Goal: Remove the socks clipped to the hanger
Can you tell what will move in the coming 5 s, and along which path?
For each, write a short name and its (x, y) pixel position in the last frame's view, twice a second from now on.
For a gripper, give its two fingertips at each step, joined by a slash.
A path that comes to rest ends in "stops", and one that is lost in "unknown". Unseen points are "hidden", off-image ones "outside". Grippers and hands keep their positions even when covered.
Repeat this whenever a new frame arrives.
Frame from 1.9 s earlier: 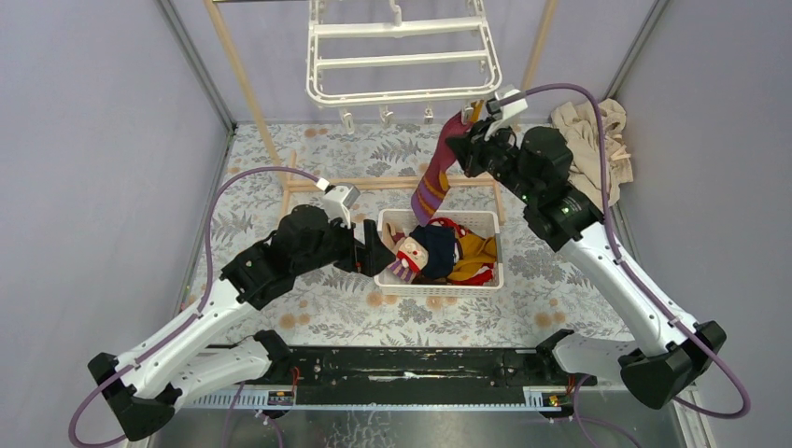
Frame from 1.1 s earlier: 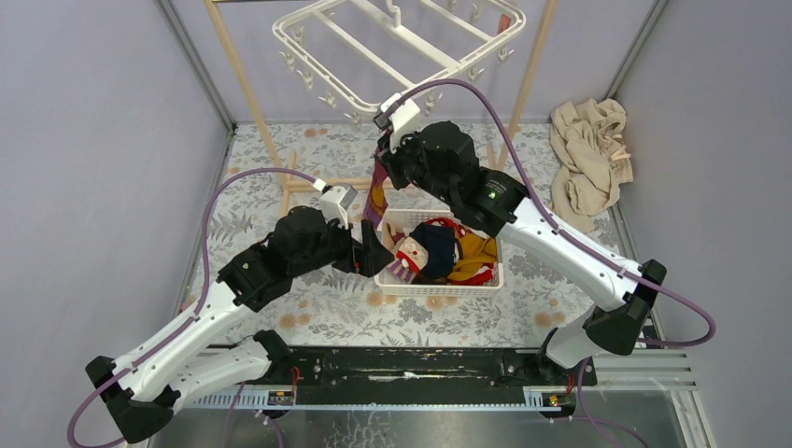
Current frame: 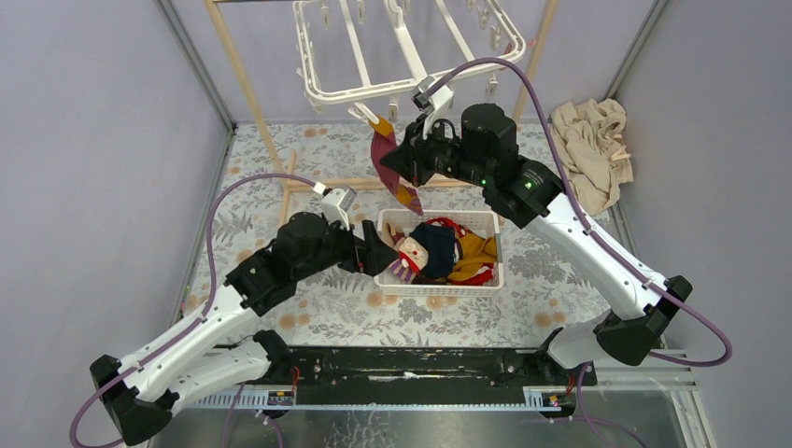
maroon and purple striped sock: (391, 168) (379, 186) (376, 183) (377, 180) (377, 183) (377, 188) (379, 192) (385, 190) (391, 187) (388, 188) (383, 189)
robot's left gripper: (371, 245)/(399, 254) (381, 236)/(406, 245) (385, 216)/(411, 228) (378, 207)/(406, 218) (374, 203)/(403, 214) (391, 203)/(403, 208) (396, 208)/(396, 208) (398, 202)/(398, 202) (402, 196)/(402, 196) (396, 200)/(396, 200) (390, 204)/(390, 204)
robot's right gripper: (382, 159)/(383, 158) (374, 170)/(374, 169) (371, 172)/(371, 172) (372, 172)/(372, 172) (372, 173)/(372, 173) (372, 173)/(372, 173) (373, 181)/(380, 175) (404, 173)/(431, 158) (428, 186)/(466, 172) (427, 186)/(464, 175) (427, 191)/(464, 180)

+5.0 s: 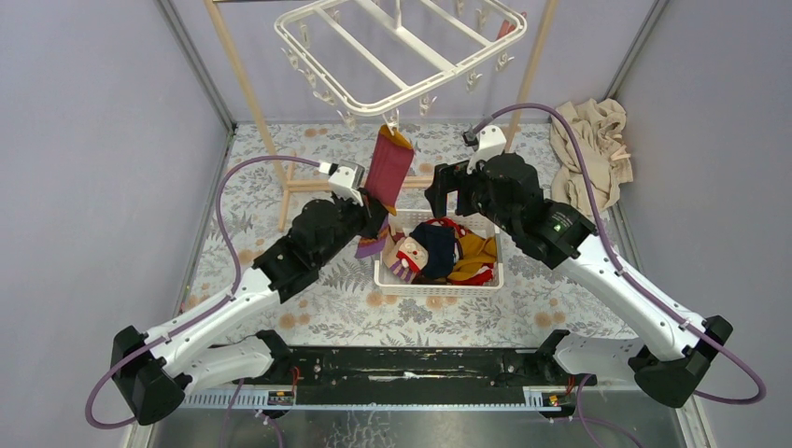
maroon and purple striped sock: (384, 189) (374, 191) (370, 192) (380, 191) (389, 189) (391, 189) (391, 191) (389, 192) (388, 193) (386, 195) (383, 212)
robot's left gripper: (391, 204)/(391, 204) (380, 208)/(380, 208) (373, 207)/(373, 207) (385, 207)/(385, 207) (397, 203)/(397, 203) (400, 202)/(400, 202) (404, 203)/(404, 203) (401, 201)/(401, 201) (401, 203)/(401, 203) (400, 203)/(400, 203) (398, 209)/(398, 209)
robot's right gripper: (428, 191)/(465, 180) (420, 191)/(456, 180) (409, 193)/(444, 183) (420, 184)/(455, 174) (425, 165)/(455, 156) (398, 145)/(429, 131) (384, 140)/(419, 124) (379, 121)/(413, 107) (381, 115)/(404, 105) (390, 113)/(396, 111) (382, 120)/(410, 109)

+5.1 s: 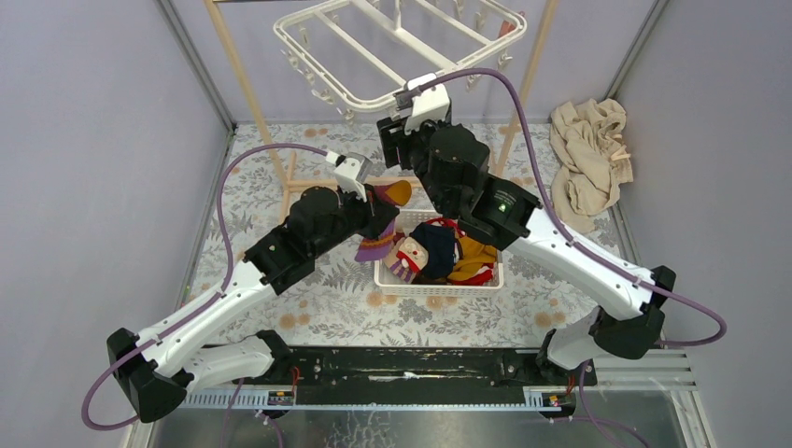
maroon and purple striped sock: (382, 218) (410, 227) (437, 236) (454, 243) (454, 249) (454, 254) (436, 243) (405, 220) stops
white plastic basket: (439, 252) (439, 252) (439, 252) (439, 252) (439, 252) (439, 252) (425, 242) (401, 222) stops
navy Santa sock: (422, 252) (421, 253) (420, 253) (419, 254) (418, 254) (417, 254) (401, 242) (374, 222) stops
mustard yellow sock: (473, 256) (473, 256) (473, 256) (473, 257) (473, 258) (473, 259) (457, 248) (428, 227) stops
robot's left gripper: (399, 209)/(399, 209) (413, 217)/(413, 217) (455, 221)/(455, 221) (467, 233)/(476, 237) (446, 230)/(462, 238) (386, 235)/(417, 246) (365, 244)/(397, 251) (356, 244)/(388, 251) (350, 237)/(384, 243) (295, 206)/(329, 197) (263, 217)/(295, 202)
robot's right gripper: (385, 126)/(419, 114) (432, 170)/(476, 158) (453, 192)/(496, 181) (462, 203)/(504, 193) (459, 209)/(501, 199) (434, 234)/(469, 224) (414, 251)/(445, 244) (377, 219)/(408, 215) (388, 205)/(421, 198) (455, 199)/(490, 197) (523, 209)/(559, 219)

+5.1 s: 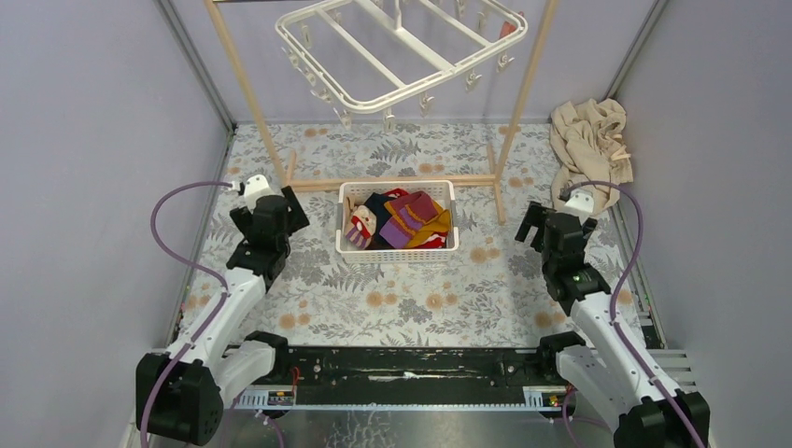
robot's left gripper: (260, 222)/(293, 208) (260, 230)/(292, 219) (266, 219)/(297, 211) (276, 212)/(307, 208) (278, 209)/(309, 205) (282, 208)/(313, 205) (284, 205)/(315, 204) (285, 205)/(315, 204) (284, 207)/(315, 206) (273, 219)/(304, 213) (270, 214)/(301, 207)
robot's right gripper: (529, 221)/(565, 232) (531, 228)/(565, 239) (533, 219)/(567, 230) (526, 220)/(560, 228) (517, 217)/(551, 222) stops

